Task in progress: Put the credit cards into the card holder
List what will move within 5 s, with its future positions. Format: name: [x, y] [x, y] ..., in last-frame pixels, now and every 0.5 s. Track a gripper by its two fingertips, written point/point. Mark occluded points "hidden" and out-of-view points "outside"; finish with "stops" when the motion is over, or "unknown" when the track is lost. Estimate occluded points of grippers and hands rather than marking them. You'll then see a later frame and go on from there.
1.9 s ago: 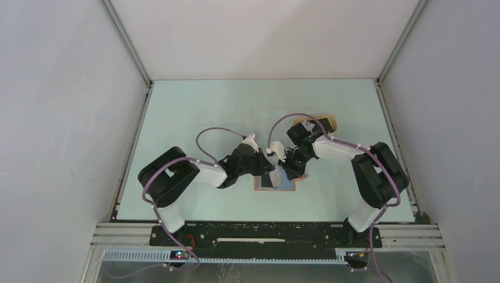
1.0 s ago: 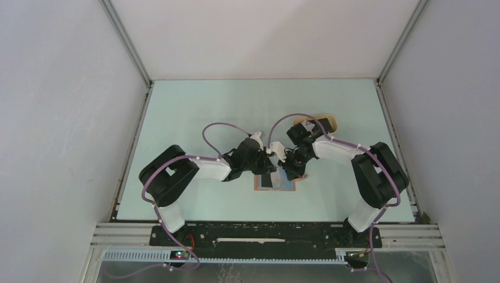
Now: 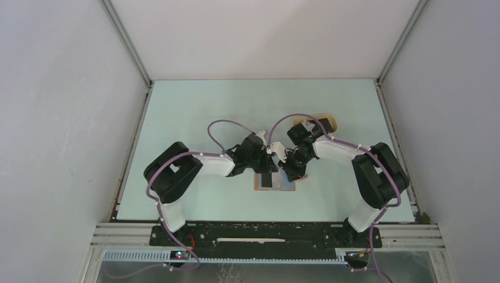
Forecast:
robot's left gripper: [277, 171]/[277, 171] [278, 171]/[278, 171] [278, 171]/[278, 171] [278, 171]/[279, 171] [277, 171]/[279, 171] [277, 171]/[280, 171] [277, 171]/[281, 170] [277, 170]/[282, 170] [275, 169]/[281, 169] [266, 172]/[272, 172] [258, 162]/[264, 164]
robot's right gripper: [289, 181]/[289, 180] [285, 177]/[285, 176] [272, 184]/[272, 184] [268, 181]/[268, 181] [269, 179]/[269, 179] [271, 179]/[271, 179] [274, 178]/[274, 178] [278, 177]/[278, 177] [280, 177]/[280, 177] [287, 173]/[286, 168] [283, 170]/[286, 164]

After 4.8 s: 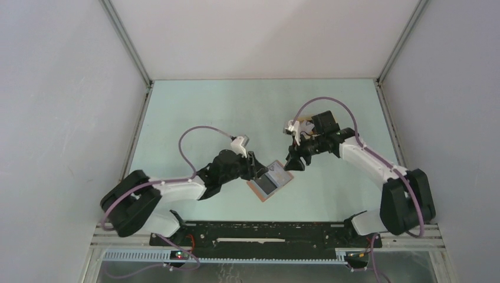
tan card holder with blue sleeves: [270, 181] [270, 181] [270, 181] [270, 181] [270, 181] [272, 180] [277, 174] stops
robot's left gripper: [262, 168]/[267, 169] [260, 167]/[265, 168] [269, 175]/[270, 175] [270, 176]/[271, 176] [270, 177]/[272, 176] [269, 176]/[272, 175] [268, 170]/[273, 170] [269, 169]/[274, 169] [268, 166]/[275, 165] [268, 164]/[276, 163] [269, 162]/[277, 161]
robot's right gripper: [285, 169]/[286, 160] [281, 168]/[285, 164] [282, 171]/[286, 169] [283, 172]/[287, 171] [283, 172]/[284, 172] [284, 170]/[284, 170] [290, 165]/[290, 165] [288, 164]/[290, 164] [285, 166]/[286, 166] [282, 168]/[283, 168] [282, 169]/[282, 169]

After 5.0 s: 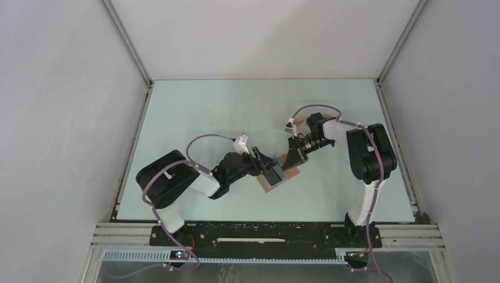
robot's left gripper: [269, 162]/[277, 161] [269, 164]/[276, 162] [269, 165]/[275, 163] [267, 169]/[269, 168] [257, 169]/[262, 168] [255, 157]/[268, 160] [269, 173]/[270, 173] [261, 168]/[263, 168] [249, 160]/[262, 165] [251, 126]/[267, 137] [253, 134]/[268, 146]
robot's right gripper: [282, 169]/[282, 169] [281, 170]/[281, 171] [283, 171]/[283, 171] [286, 163]/[287, 162] [292, 156]/[293, 153] [294, 138]/[297, 133] [285, 165]/[285, 165] [280, 164]/[280, 164] [274, 168]/[274, 168] [314, 101]/[324, 97] [310, 120]/[316, 119]

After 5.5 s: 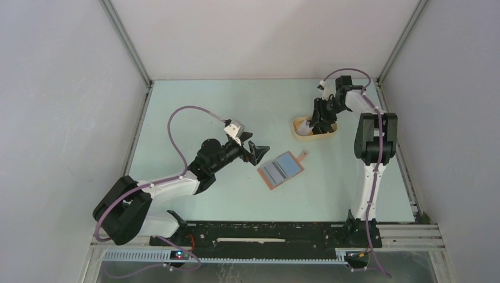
white printed credit card: [305, 127] [305, 127] [304, 127] [304, 127] [308, 126] [312, 122] [315, 119] [306, 140] [294, 174] [290, 181] [289, 179]
robot's left gripper: [253, 134]/[268, 147] [254, 135]/[269, 148] [254, 135]/[269, 148] [254, 136]/[269, 148] [254, 136]/[269, 149] [253, 135]/[268, 147] [256, 137]/[267, 146] [272, 151]/[277, 168] [275, 166]/[282, 187] [283, 180]/[286, 191] [287, 182]/[288, 186]
robot's right gripper: [310, 126]/[316, 126] [310, 127]/[314, 128] [308, 124]/[310, 125] [308, 123]/[308, 123] [312, 121]/[312, 121] [318, 116]/[318, 116] [320, 112]/[320, 112] [316, 126]/[316, 126] [298, 175]/[298, 175] [294, 174]/[294, 174] [291, 175]/[291, 175]

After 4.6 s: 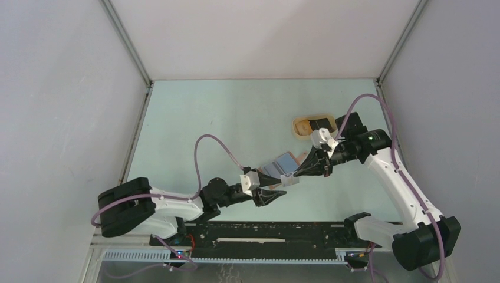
white printed credit card: [290, 181] [288, 178] [286, 175] [287, 175] [293, 160] [291, 160] [289, 162] [288, 163] [287, 164] [285, 168] [284, 169]
robot's left gripper: [284, 181]/[286, 191] [288, 184]/[288, 184] [288, 179]/[288, 179] [285, 174]/[287, 179] [270, 168]/[272, 170] [277, 169]/[277, 169] [273, 171]/[273, 171] stops
robot's right gripper: [293, 174]/[293, 174] [291, 175]/[291, 175] [290, 176]/[288, 169] [288, 170]/[288, 170] [296, 153]/[296, 153] [291, 155]/[291, 155] [290, 156]/[290, 156] [289, 157]/[289, 157] [288, 159]/[288, 159] [286, 162]/[286, 162] [286, 163]/[286, 163]

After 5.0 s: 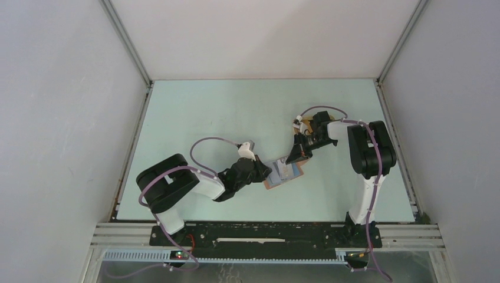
white printed credit card: [284, 169] [284, 170] [284, 171] [284, 172] [281, 173] [279, 175] stops
robot's left gripper: [270, 169]/[270, 169] [270, 169]/[270, 169] [270, 169]/[270, 169] [270, 169]/[270, 169] [270, 169]/[270, 169] [265, 170]/[266, 170] [258, 175]/[260, 175] [255, 178]/[261, 178] [258, 179]/[262, 179] stops
robot's right gripper: [286, 163]/[286, 163] [286, 163]/[286, 163] [286, 165]/[286, 165] [285, 165]/[285, 165] [281, 166]/[281, 166] [278, 169]/[278, 170] [276, 170]/[279, 170] [275, 171]/[279, 171] [273, 173]/[276, 173] [273, 174]/[279, 173] [276, 174]/[282, 172]

